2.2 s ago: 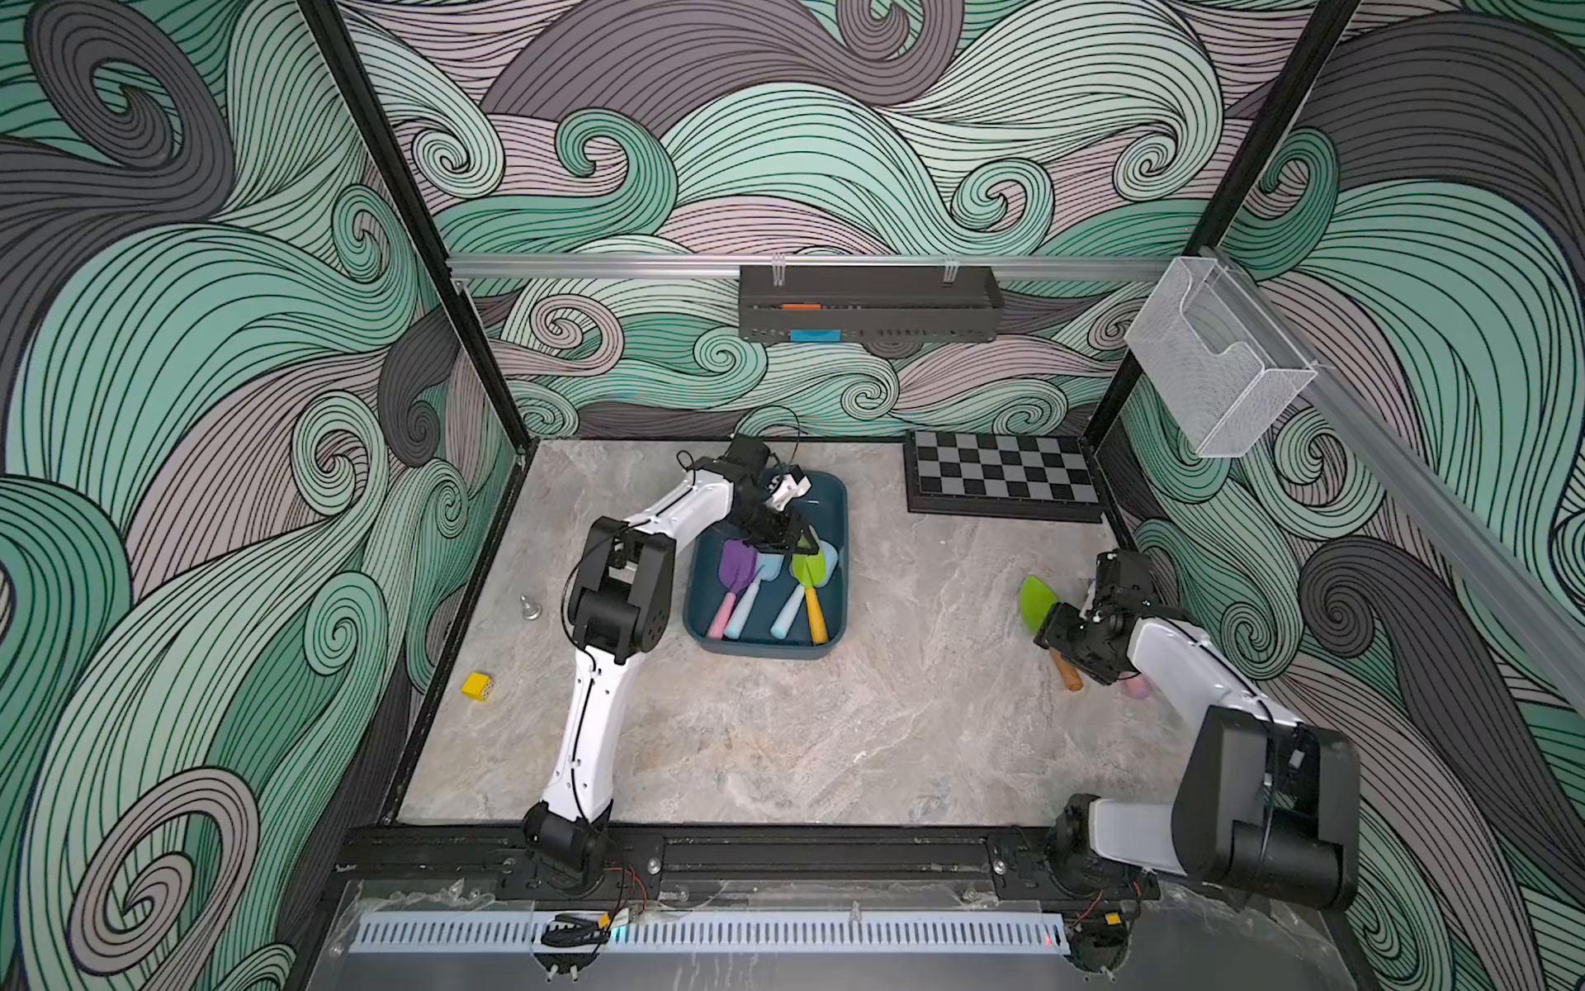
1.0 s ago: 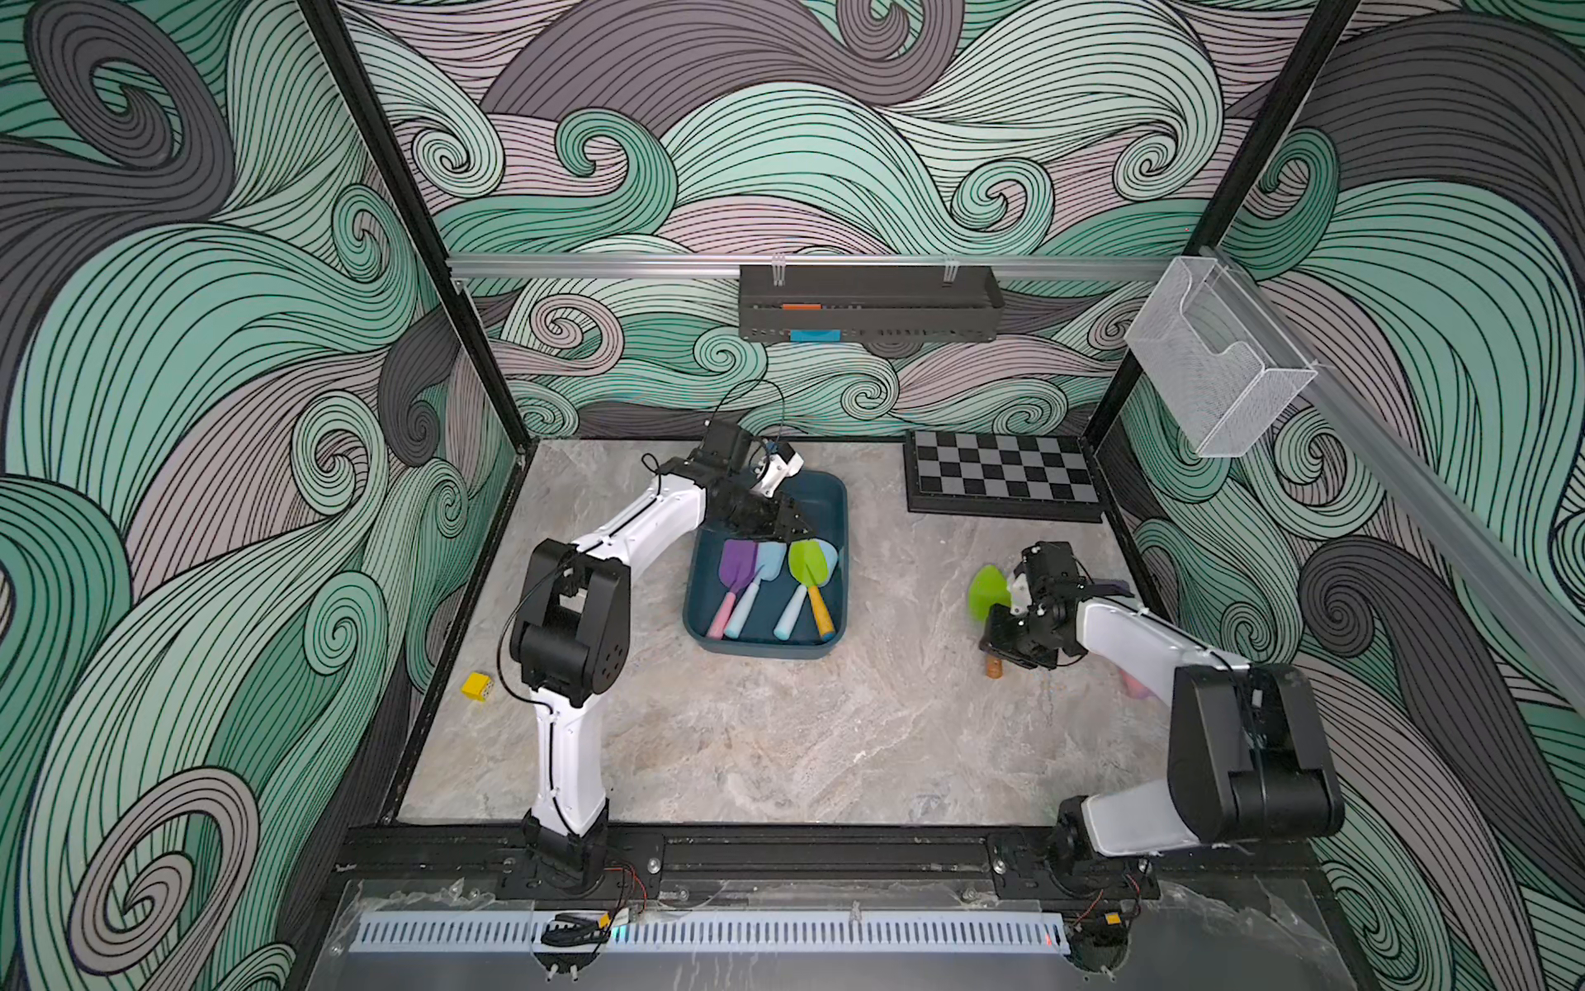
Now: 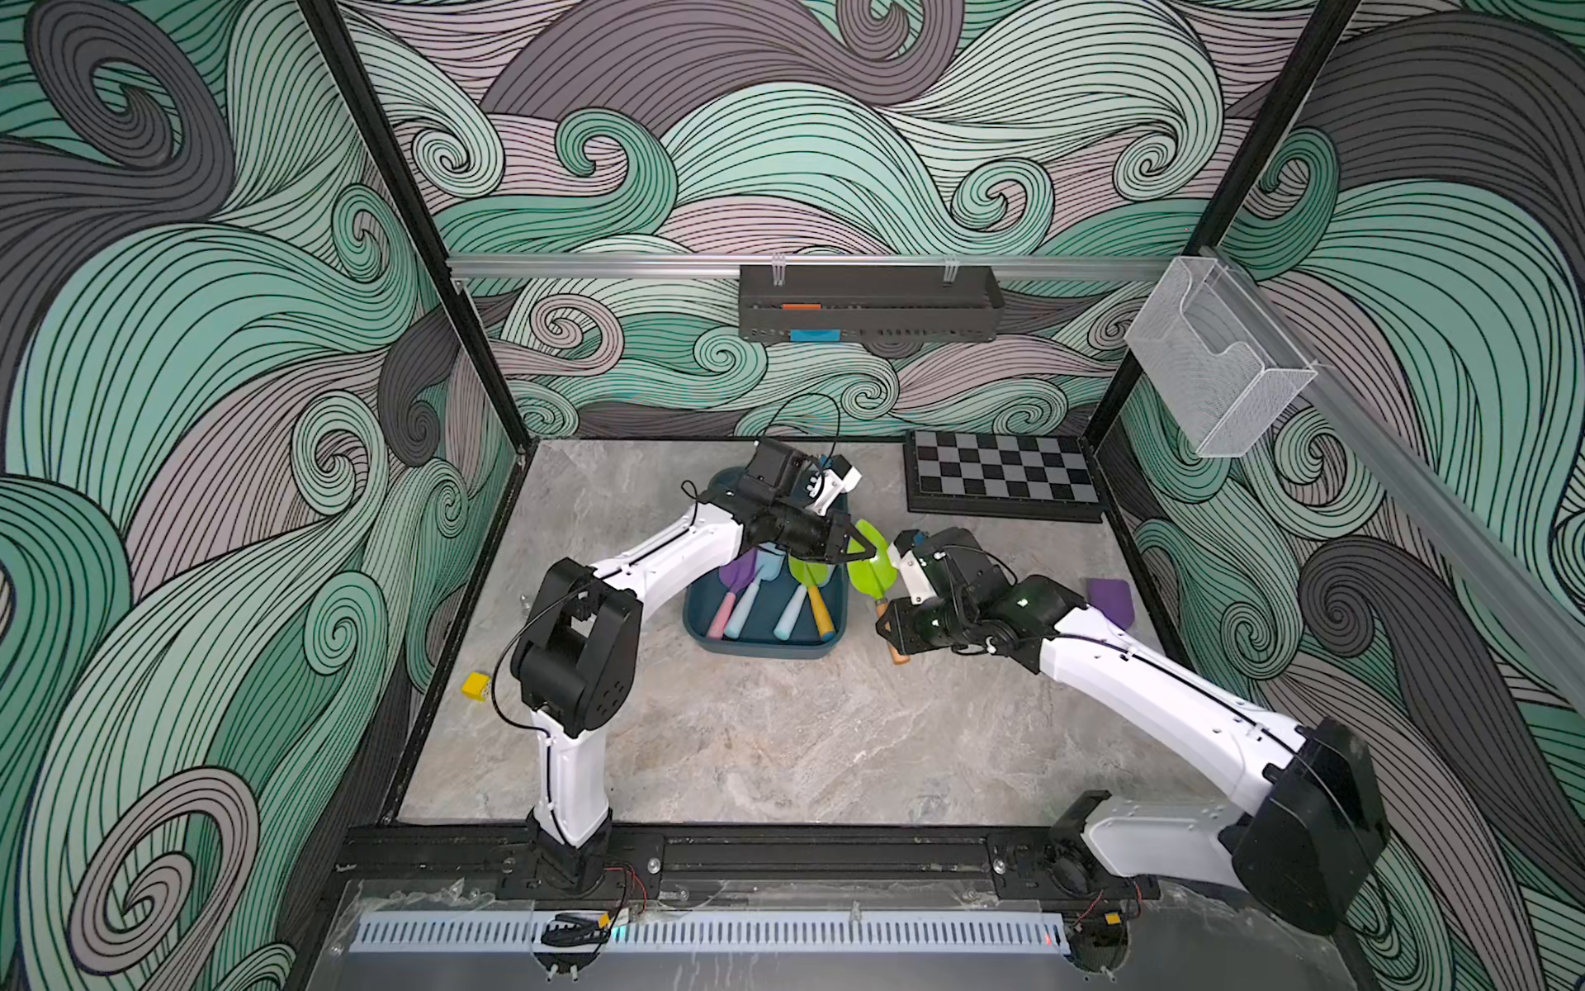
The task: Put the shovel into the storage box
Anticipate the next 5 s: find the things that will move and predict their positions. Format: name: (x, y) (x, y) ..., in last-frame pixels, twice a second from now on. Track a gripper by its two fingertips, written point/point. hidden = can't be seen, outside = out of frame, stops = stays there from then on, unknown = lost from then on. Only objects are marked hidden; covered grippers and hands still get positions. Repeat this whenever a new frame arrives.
green shovel with orange handle: (877, 577) (843, 550) (775, 533) (775, 570) (775, 587) stops
purple shovel with pink handle: (1119, 627) (1119, 627) hidden (1119, 627) (1119, 627) (1119, 627) (1117, 627) (1106, 622) (1047, 608) (943, 586) (909, 598)
left gripper: (877, 550)/(869, 557) (844, 523)/(838, 528) (780, 508)/(773, 513) (782, 533)/(771, 540) (782, 540)/(769, 548) (782, 534)/(769, 544) (787, 539)/(775, 549) (788, 540)/(776, 550) (802, 539)/(790, 549) (859, 546)/(849, 558) (889, 550)/(879, 562)
right gripper: (877, 622)/(887, 637) (908, 604)/(925, 640) (1010, 600)/(1005, 629) (1036, 596)/(1027, 626) (1073, 613)/(1078, 642) (1102, 637)/(1128, 664) (1096, 637)/(1123, 664) (1085, 640)/(1102, 657) (1028, 628)/(1042, 644) (937, 621)/(947, 638) (904, 635)/(917, 650)

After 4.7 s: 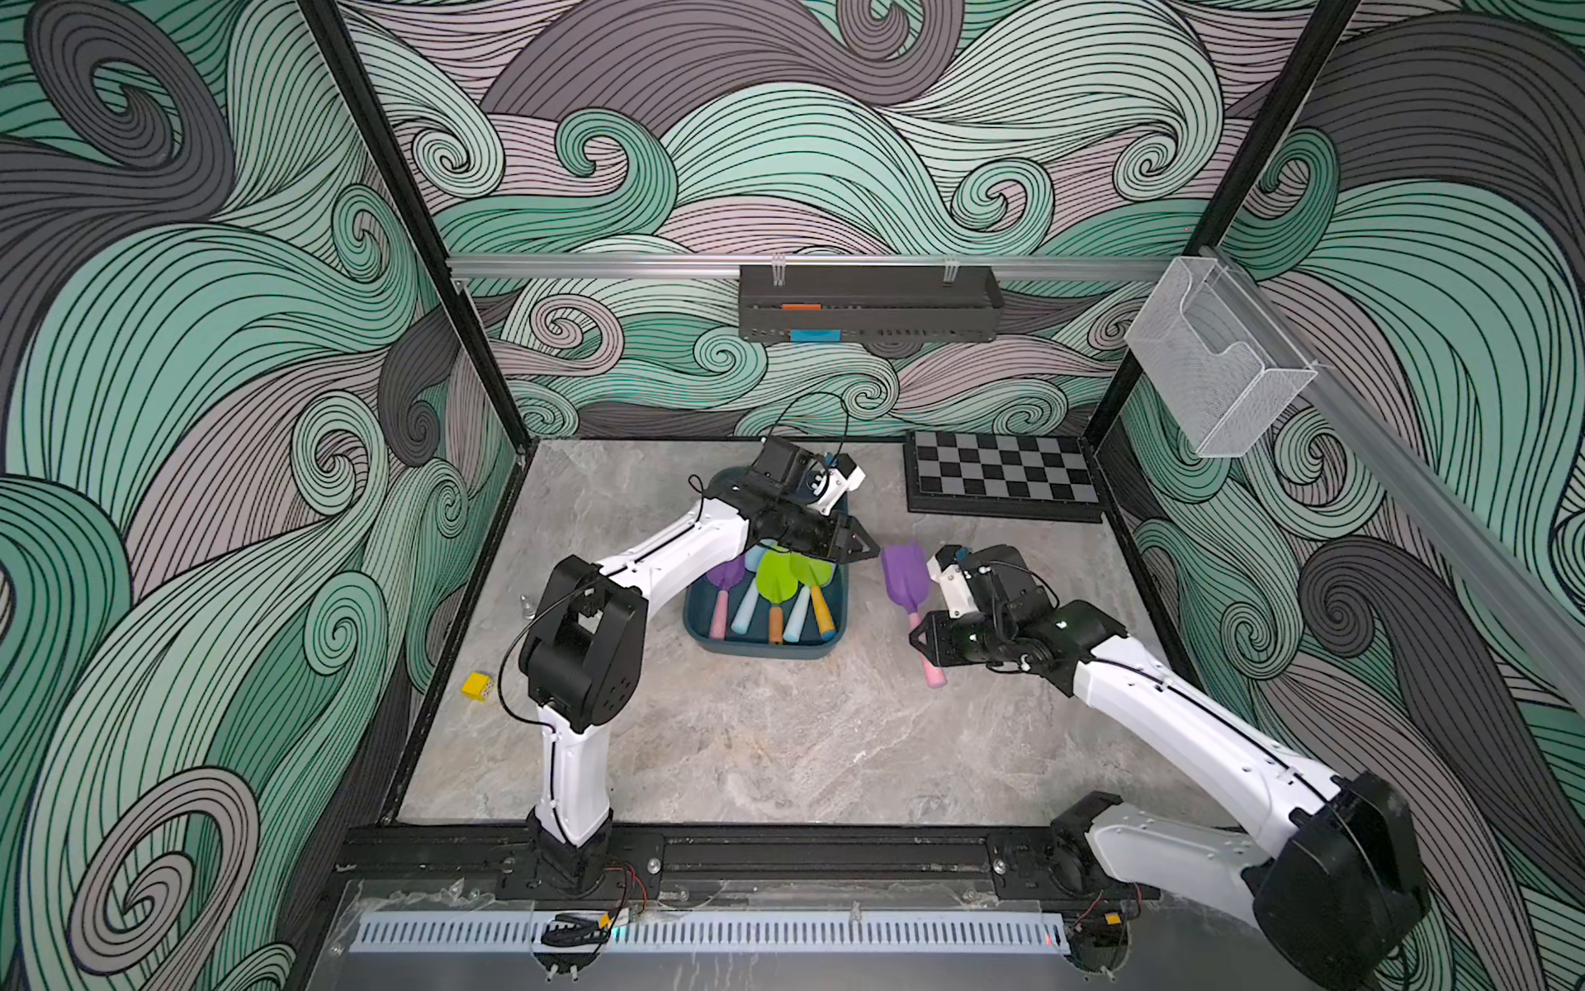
purple shovel with pink handle: (914, 602) (905, 595) (900, 595) (832, 529) (783, 532) (774, 569) (771, 581) stops
left gripper: (882, 548)/(872, 560) (895, 553)/(885, 563) (901, 558)/(893, 565) (831, 493)/(826, 500) (786, 499)/(779, 505) (779, 535)/(770, 542) (776, 526)/(764, 536) (702, 537)/(697, 565) (631, 548)/(638, 584) (597, 563)/(611, 600) (597, 565)/(611, 602)
right gripper: (909, 637)/(921, 652) (900, 633)/(913, 648) (892, 623)/(910, 651) (905, 626)/(924, 662) (917, 642)/(934, 675) (916, 647)/(933, 679) (906, 645)/(921, 679) (927, 608)/(937, 645) (959, 586)/(962, 624) (966, 563)/(966, 600) (964, 567)/(964, 607)

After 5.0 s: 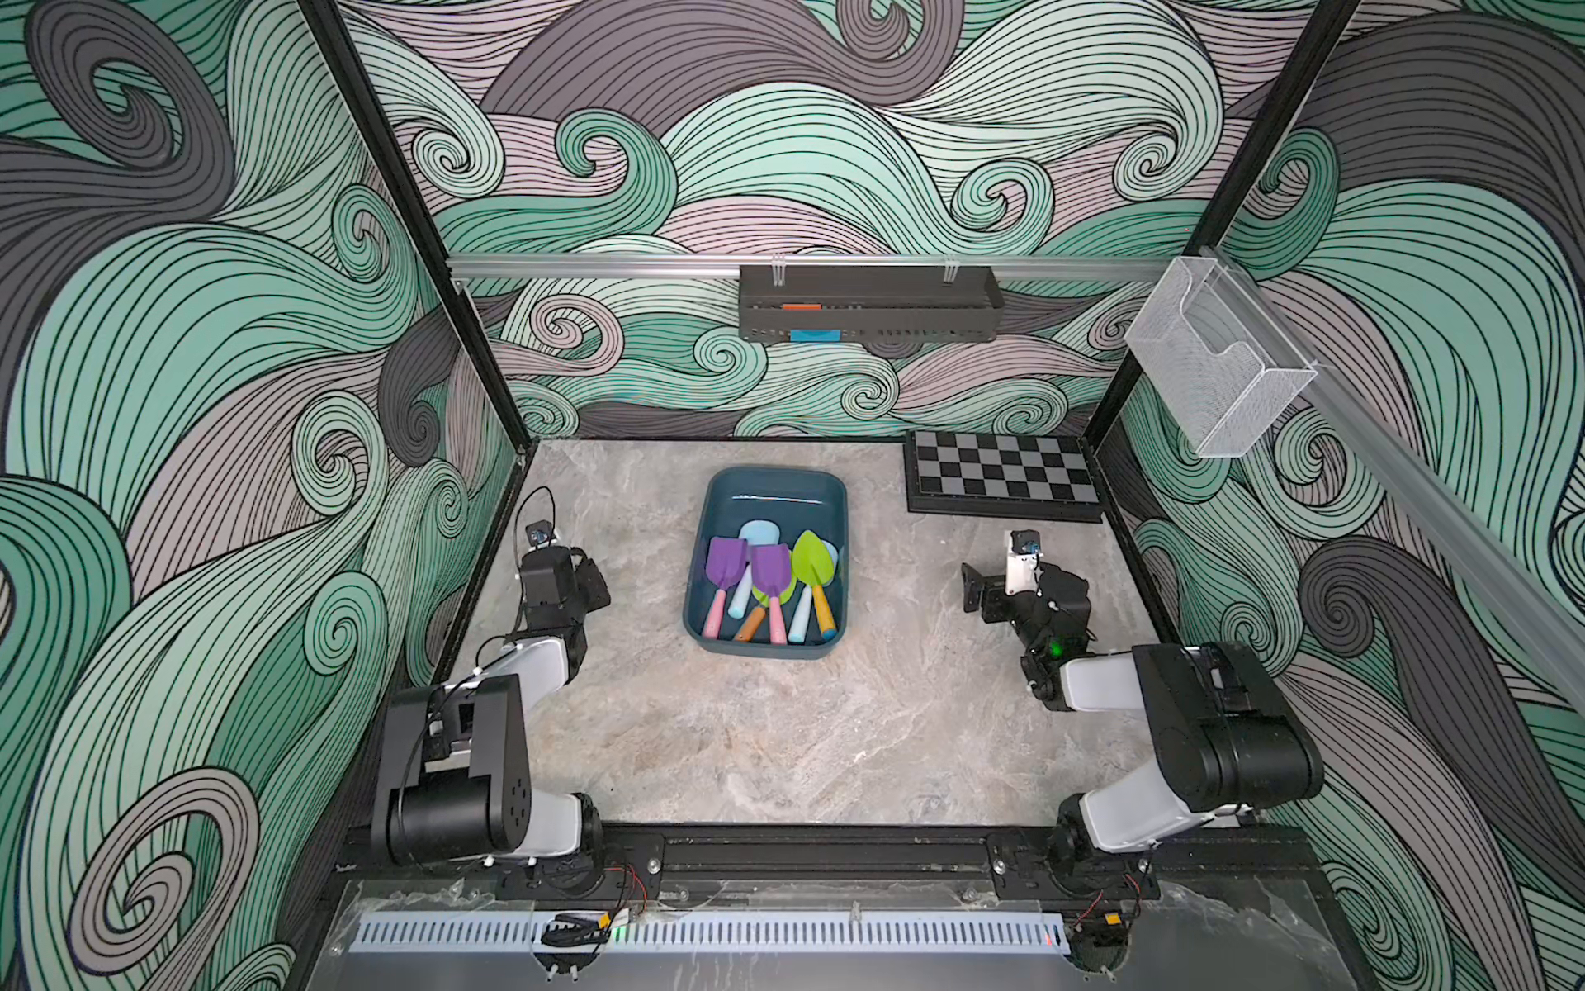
left gripper: (594, 565)/(609, 602) (629, 562)/(634, 597) (637, 567)/(641, 603) stops

